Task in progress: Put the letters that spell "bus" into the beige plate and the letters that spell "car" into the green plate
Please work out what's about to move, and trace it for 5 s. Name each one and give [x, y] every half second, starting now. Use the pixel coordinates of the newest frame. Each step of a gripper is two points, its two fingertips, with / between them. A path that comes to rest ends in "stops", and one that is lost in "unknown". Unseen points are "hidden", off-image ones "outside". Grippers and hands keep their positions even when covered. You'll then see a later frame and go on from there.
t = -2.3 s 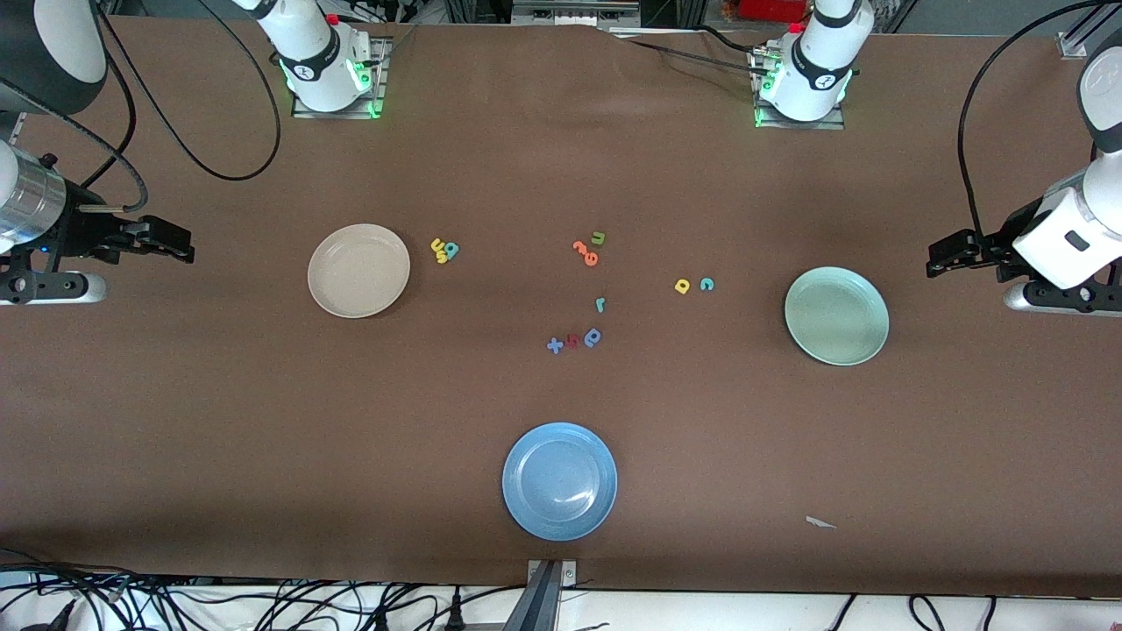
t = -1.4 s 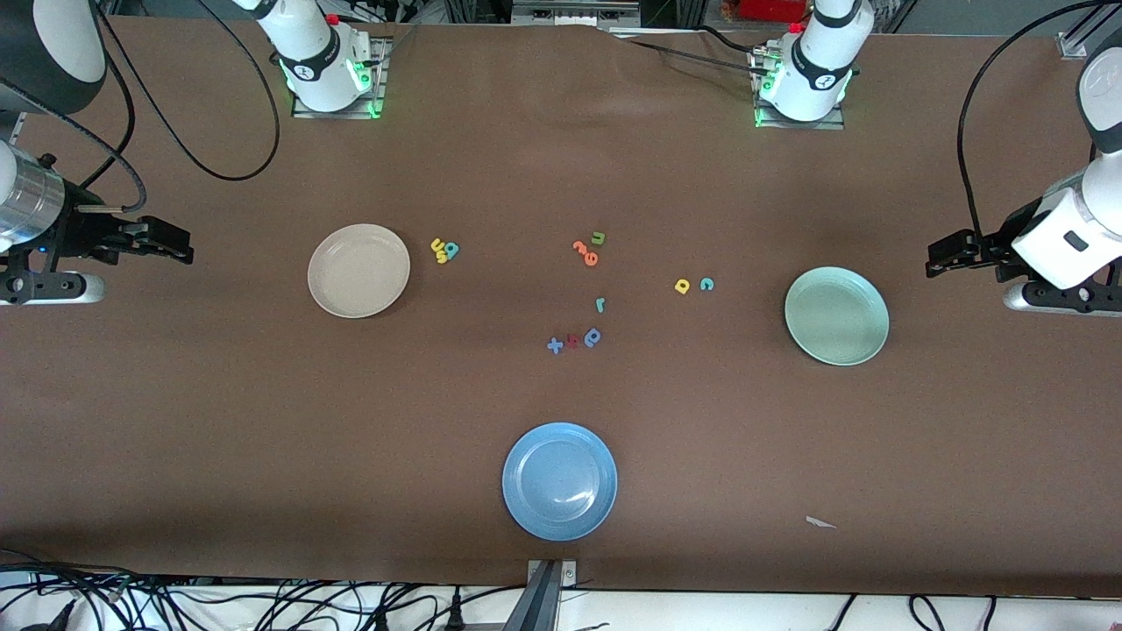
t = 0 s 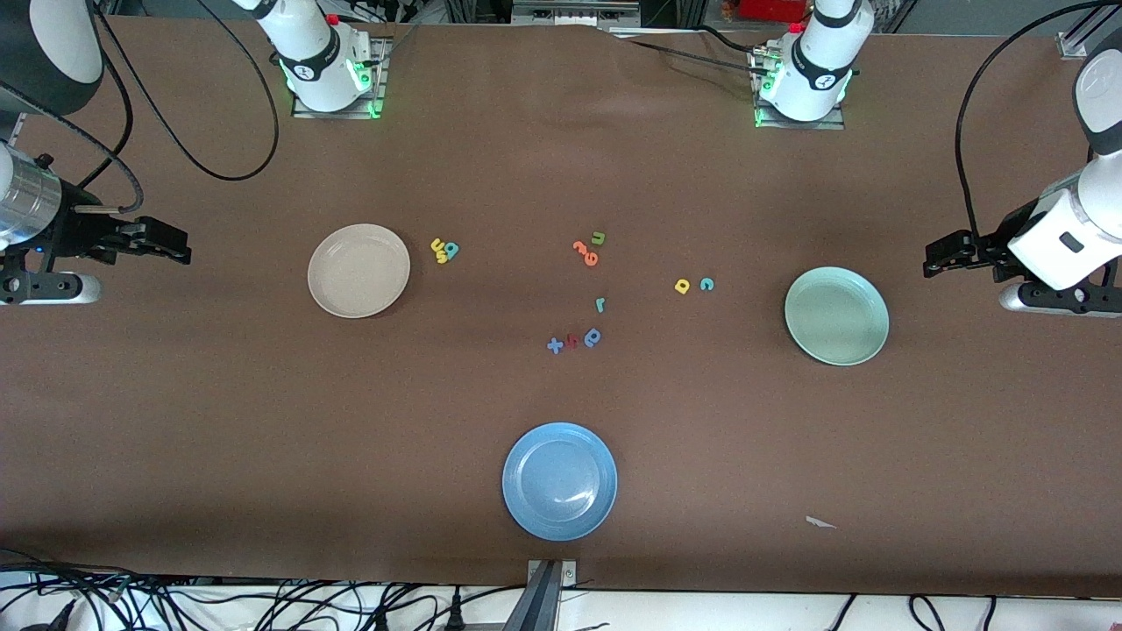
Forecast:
robot's left gripper: [925, 271]/[990, 276] [925, 271]/[990, 276] [925, 271]/[990, 276] [925, 271]/[990, 276] [925, 271]/[990, 276] [925, 271]/[990, 276] [925, 271]/[990, 276] [925, 271]/[990, 276] [925, 271]/[990, 276] [856, 287]/[915, 290] [706, 312]/[759, 313]

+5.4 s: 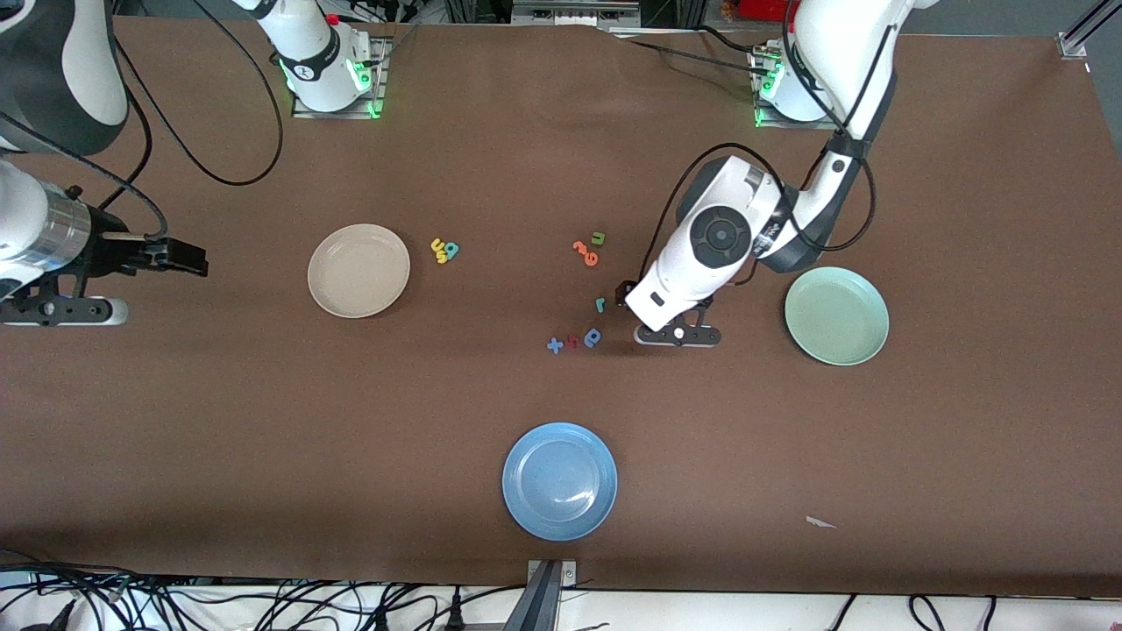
robot's left gripper: [627, 304]/[675, 307] [588, 303]/[633, 304] [585, 303]/[624, 301] [582, 309]/[616, 307] [589, 310]/[607, 309] [594, 309]/[602, 309] [595, 309]/[600, 308] [644, 320]/[650, 320] [737, 326]/[742, 326] [793, 328]/[799, 329] [815, 313]/[821, 314]
robot's right gripper: [140, 269]/[204, 270] [190, 299]/[251, 297] [280, 292]/[337, 299] [352, 273]/[407, 288] [436, 268]/[484, 283] [424, 253]/[470, 262] [422, 249]/[465, 255] [421, 247]/[463, 251] [428, 251]/[465, 255] [441, 255]/[453, 256] [442, 256]/[453, 256]

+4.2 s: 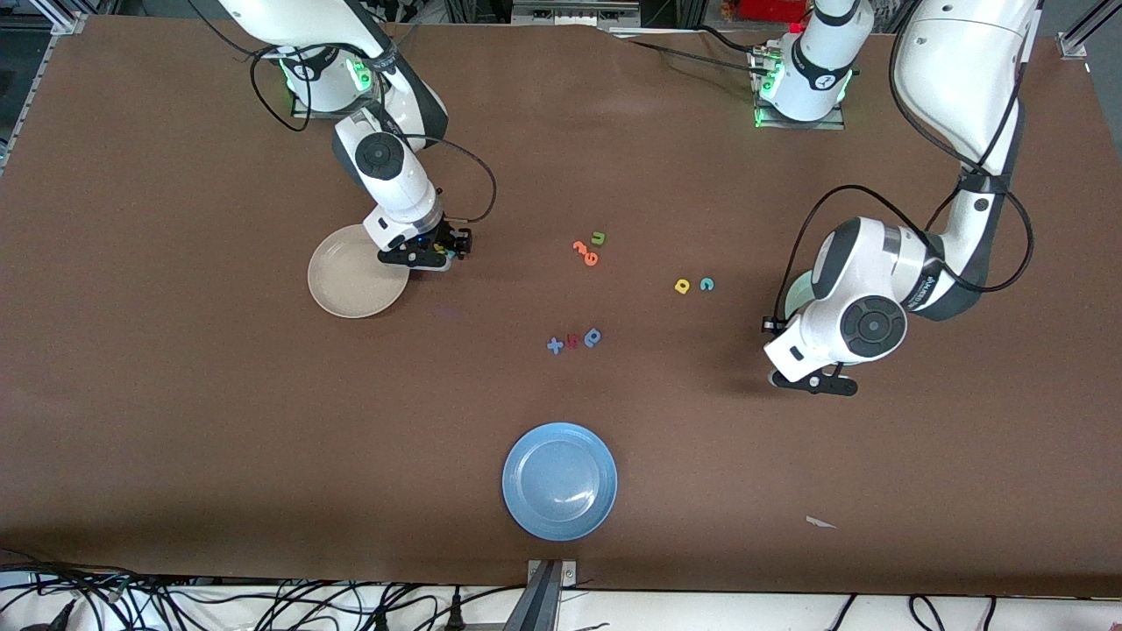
teal letter b: [451, 251] hidden hidden hidden hidden hidden [370, 275] [370, 275] [370, 275] [370, 275] hidden
robot's left gripper: [782, 330]/[788, 330] [798, 322]/[804, 323] [830, 305]/[836, 306] [816, 303]/[844, 309] [713, 290]/[759, 293] [648, 280]/[691, 279] [649, 283]/[691, 281] [652, 283]/[689, 281] [655, 289]/[686, 288] stops
robot's right gripper: [432, 253]/[462, 255] [442, 255]/[453, 256] [435, 252]/[447, 252] [382, 260]/[394, 259] [339, 269]/[357, 267] [345, 263]/[391, 260] [432, 247]/[475, 247] [434, 259]/[473, 258] [443, 266]/[460, 265] [441, 265]/[454, 264] [364, 271]/[377, 269]

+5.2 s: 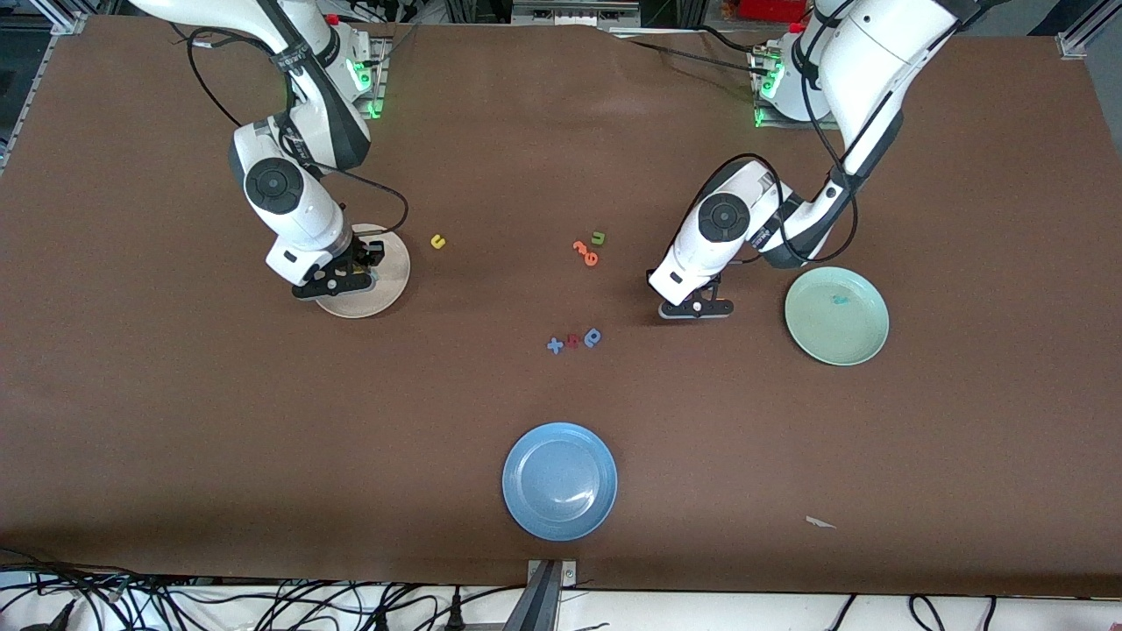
yellow letter u: [437, 244] [437, 244] [437, 244] hidden hidden hidden hidden hidden hidden hidden [391, 268]
robot's left gripper: [664, 291]/[680, 291] [665, 291]/[680, 290] [690, 290]/[705, 290] [768, 305]/[784, 308] [813, 309]/[838, 317] [741, 308]/[788, 314] [692, 293]/[736, 295] [690, 288]/[727, 289] [690, 285]/[716, 286] [696, 285]/[710, 285] [707, 285]/[720, 286]
robot's right gripper: [353, 272]/[367, 269] [342, 269]/[384, 263] [408, 245]/[452, 245] [423, 240]/[464, 239] [426, 238]/[461, 237] [434, 241]/[453, 240] [437, 241]/[450, 241] [420, 241]/[433, 241] [365, 256]/[379, 255] [351, 256]/[384, 252] [317, 261]/[369, 259]

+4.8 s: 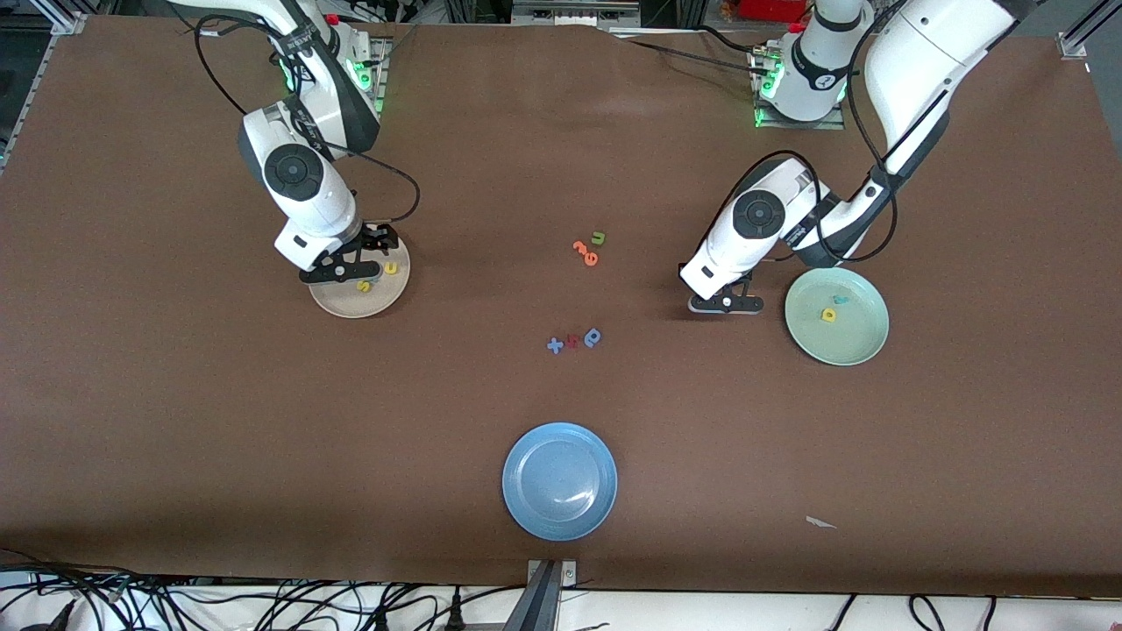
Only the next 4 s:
robot's left gripper: [696, 285]/[709, 285] [747, 295]/[761, 297] [814, 304]/[831, 310] [858, 306]/[912, 317] [907, 312]/[965, 315] [921, 291]/[986, 288] [948, 259]/[1017, 254] stops
robot's right gripper: [336, 256]/[384, 251] [271, 266]/[329, 269] [134, 253]/[203, 256] [110, 235]/[182, 239] [106, 235]/[172, 241] [96, 228]/[164, 234] [108, 249]/[175, 253] [117, 234]/[184, 238] [116, 234]/[182, 238]

